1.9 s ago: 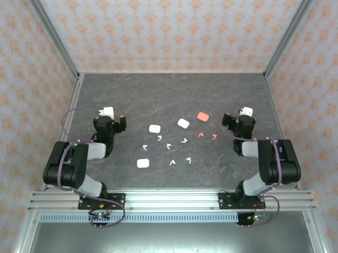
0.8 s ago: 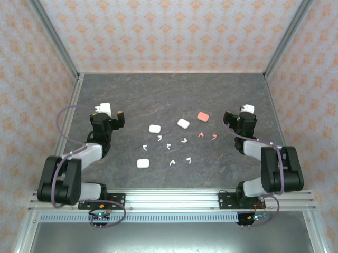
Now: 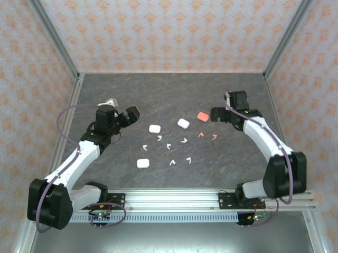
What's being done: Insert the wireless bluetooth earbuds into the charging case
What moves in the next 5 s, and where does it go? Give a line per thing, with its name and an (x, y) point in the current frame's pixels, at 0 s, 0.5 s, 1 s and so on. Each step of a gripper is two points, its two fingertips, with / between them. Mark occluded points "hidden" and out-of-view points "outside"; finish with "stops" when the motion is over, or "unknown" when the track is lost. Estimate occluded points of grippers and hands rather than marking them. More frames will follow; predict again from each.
pink charging case: (203, 116) (203, 116) (203, 116) (203, 116) hidden hidden (198, 114) (187, 119) (177, 124) (173, 126) (173, 126)
robot's left gripper: (121, 118)/(136, 110) (124, 119)/(138, 111) (124, 118)/(139, 111) (124, 120)/(139, 113) (124, 119)/(139, 112) (122, 119)/(138, 112) (129, 113)/(143, 107) (148, 114)/(158, 111) (164, 117)/(171, 118) (169, 121)/(173, 122) (170, 123)/(173, 123)
robot's right gripper: (215, 114)/(234, 115) (195, 113)/(211, 110) (193, 116)/(208, 113) (194, 122)/(207, 118) (196, 123)/(205, 120) (198, 122)/(204, 119) (199, 119)/(205, 115) (183, 125)/(188, 119) (175, 130)/(179, 123) stops

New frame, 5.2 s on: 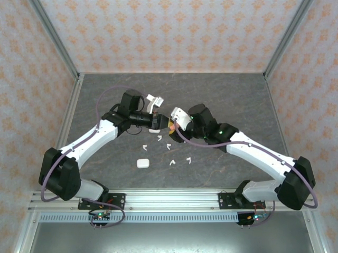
pink charging case: (173, 126) (166, 119) (165, 116) (165, 118) (165, 119) (164, 119) (164, 120) (164, 123) (165, 127) (165, 130) (165, 130)
robot's left gripper: (170, 123)/(172, 123) (164, 119)/(166, 120) (162, 116)/(163, 118) (163, 118)/(165, 120) (163, 119)/(165, 121) (164, 120)/(165, 121) (163, 120)/(164, 122) (163, 121)/(164, 122) (162, 125)/(163, 128) (162, 131)/(163, 134) (162, 131)/(163, 135)
robot's right gripper: (171, 131)/(178, 121) (183, 126)/(195, 113) (175, 125)/(183, 115) (173, 120)/(180, 110) (172, 115)/(180, 106) (171, 118)/(178, 108) (170, 118)/(177, 109) (171, 113)/(179, 105) (190, 110)/(200, 108) (198, 127)/(206, 127) (199, 130)/(205, 131)

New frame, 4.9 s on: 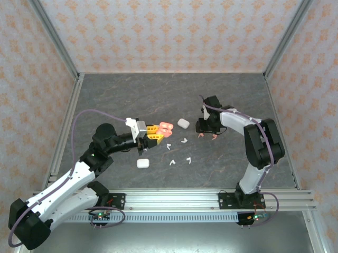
pink charging case: (165, 130) (165, 130) (165, 130) (166, 129) (170, 125) stops
pink earbud: (201, 135) (201, 135) (201, 135) (199, 131) (193, 116) (179, 120) (171, 121) (169, 121) (168, 123) stops
robot's left gripper: (162, 131)/(163, 135) (162, 132)/(163, 135) (162, 132)/(163, 135) (163, 131)/(164, 134) (168, 126)/(169, 129) stops
robot's right gripper: (199, 130)/(205, 130) (199, 132)/(204, 133) (200, 133)/(203, 134) (200, 127)/(202, 127) (193, 115)/(195, 114) (179, 118)/(181, 116) (172, 118)/(173, 116) (171, 119)/(172, 117) (170, 122)/(172, 119) (168, 124)/(170, 120) (173, 116)/(180, 109)

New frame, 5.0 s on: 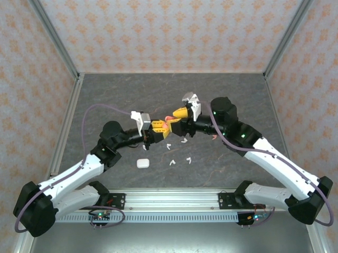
pink charging case: (170, 124) (170, 124) (170, 125) (170, 125) (170, 125) (170, 124) (172, 118) (176, 112) (178, 113) stops
pink earbud: (166, 125) (167, 125) (167, 125) (167, 125) (167, 125) (166, 124) (169, 118) (172, 112) (174, 113) stops
pink earbud: (214, 137) (214, 137) (214, 137) (214, 137) hidden hidden hidden (189, 112) (184, 110) stops
robot's left gripper: (168, 126)/(169, 128) (167, 126)/(168, 129) (168, 127)/(169, 130) (168, 127)/(169, 130) (168, 127)/(169, 130) (167, 126)/(168, 129) (170, 121)/(171, 123) (173, 114)/(174, 117) (175, 115)/(175, 117) stops
robot's right gripper: (168, 122)/(174, 114) (208, 110)/(217, 111) (214, 132)/(221, 134) (213, 135)/(218, 137) (213, 134)/(216, 135) (212, 126)/(214, 127) (201, 112)/(203, 111) (190, 112)/(191, 110) (185, 109)/(187, 107) stops

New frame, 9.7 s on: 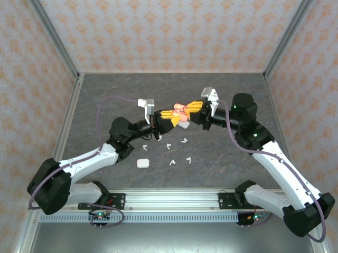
pink charging case: (181, 113) (180, 112) (180, 112) (180, 113) (180, 112) (180, 114) (170, 107) (152, 106) (147, 111) (146, 113) (145, 114)
robot's left gripper: (179, 114)/(179, 116) (178, 114)/(179, 116) (178, 114)/(179, 116) (178, 115)/(178, 117) (178, 115)/(178, 117) (178, 115)/(179, 117) (176, 113)/(177, 114) (150, 107)/(152, 107) (146, 112)/(148, 111) (143, 115)/(148, 112) (133, 113)/(140, 110)
robot's right gripper: (186, 110)/(187, 108) (185, 112)/(186, 108) (184, 113)/(188, 105) (186, 109)/(196, 96) (179, 115)/(186, 105) (183, 118)/(187, 108) (192, 110)/(206, 102) (197, 113)/(215, 114) (196, 115)/(214, 117) (196, 118)/(214, 119) (190, 118)/(208, 113)

